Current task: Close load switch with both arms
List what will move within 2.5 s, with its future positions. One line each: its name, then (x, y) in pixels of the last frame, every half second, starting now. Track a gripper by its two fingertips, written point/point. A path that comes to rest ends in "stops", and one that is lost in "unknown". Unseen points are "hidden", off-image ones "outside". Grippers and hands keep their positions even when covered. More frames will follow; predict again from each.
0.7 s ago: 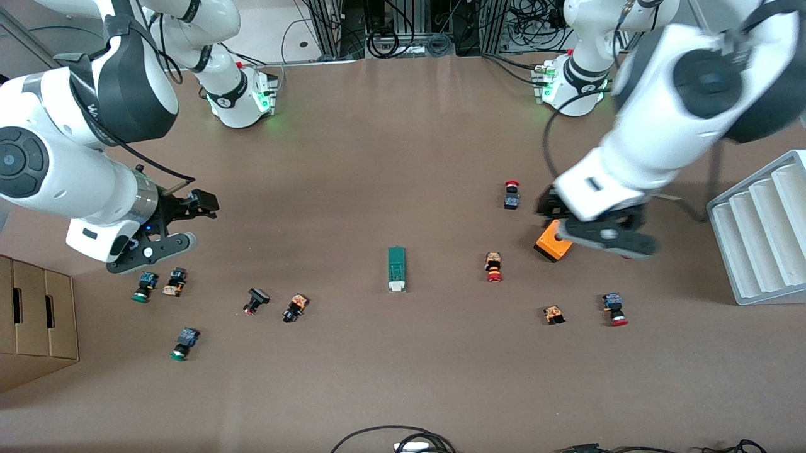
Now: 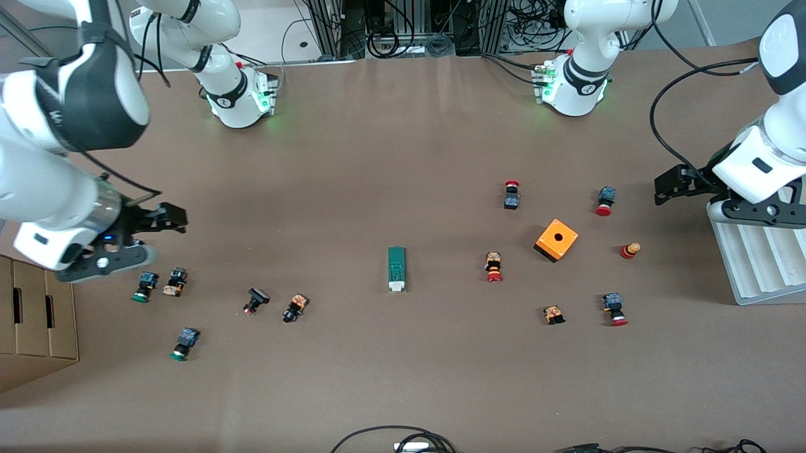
robot's right gripper: (135, 241)/(182, 229) (119, 242)/(167, 231) (118, 242)/(167, 231) (112, 242)/(157, 234) (84, 244)/(129, 239) (73, 244)/(121, 240)

